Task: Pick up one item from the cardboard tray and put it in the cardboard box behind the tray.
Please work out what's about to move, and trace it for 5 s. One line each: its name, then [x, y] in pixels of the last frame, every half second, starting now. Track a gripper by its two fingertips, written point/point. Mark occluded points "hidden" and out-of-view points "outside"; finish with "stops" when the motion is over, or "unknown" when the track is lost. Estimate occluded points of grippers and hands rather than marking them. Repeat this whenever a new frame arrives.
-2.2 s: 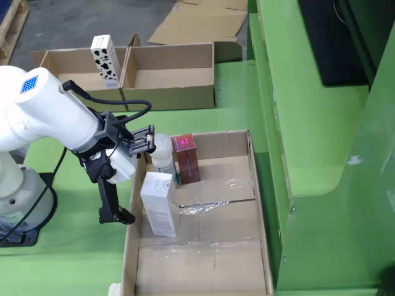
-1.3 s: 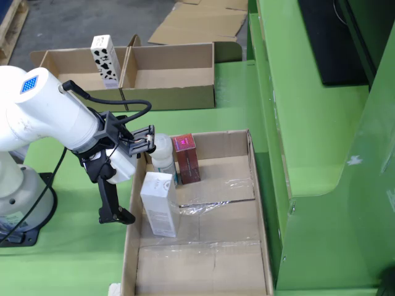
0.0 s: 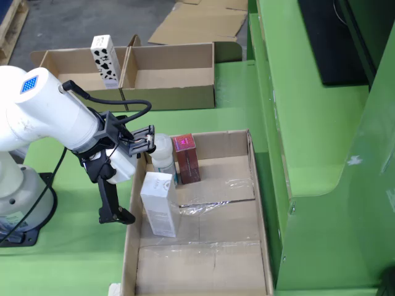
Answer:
robot's right gripper: [138, 166]/[132, 223] [138, 166]/[132, 223] [138, 166]/[132, 223] [148, 161]/[144, 216] [158, 160]/[155, 213] [158, 159]/[156, 213] [159, 159]/[157, 213] [159, 168]/[156, 221] [158, 171]/[155, 225] stops

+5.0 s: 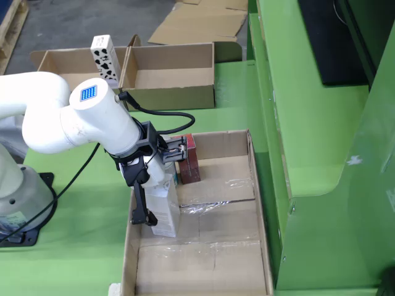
tall white carton: [161, 205] [161, 205] [162, 204] [162, 204] [162, 204] [163, 202] [163, 196] [170, 174] [213, 60] hidden hidden
robot's right gripper: [158, 171]/[155, 225] [160, 177]/[158, 223] [162, 188]/[161, 217] [163, 193]/[162, 214] [163, 193]/[162, 214] [163, 193]/[162, 214] [163, 186]/[162, 207] [163, 194]/[162, 214] [191, 39]/[180, 60] outside outside

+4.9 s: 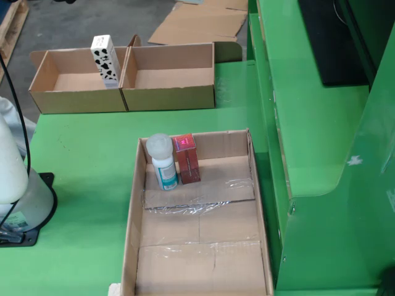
tall white carton: hidden hidden hidden hidden [94, 21] [106, 22] [141, 21] [156, 30] [167, 27] [175, 19] [178, 23]
robot's right gripper: outside outside outside outside/[117, 2] [78, 17]/[95, 15] [113, 10]/[127, 1] [139, 22]/[152, 13] [147, 18]/[159, 11] [159, 18]/[172, 11] [166, 11]/[178, 5] [168, 14]/[180, 8]

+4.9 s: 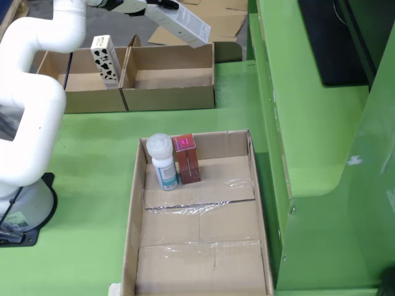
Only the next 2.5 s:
tall white carton: [178, 21] [180, 30] [182, 39] [185, 45] [186, 47] [188, 49]
robot's right gripper: [168, 14]/[180, 8] [171, 21]/[183, 15] [174, 32]/[186, 27] [176, 37]/[188, 31] [177, 38]/[189, 32] [180, 44]/[192, 38]

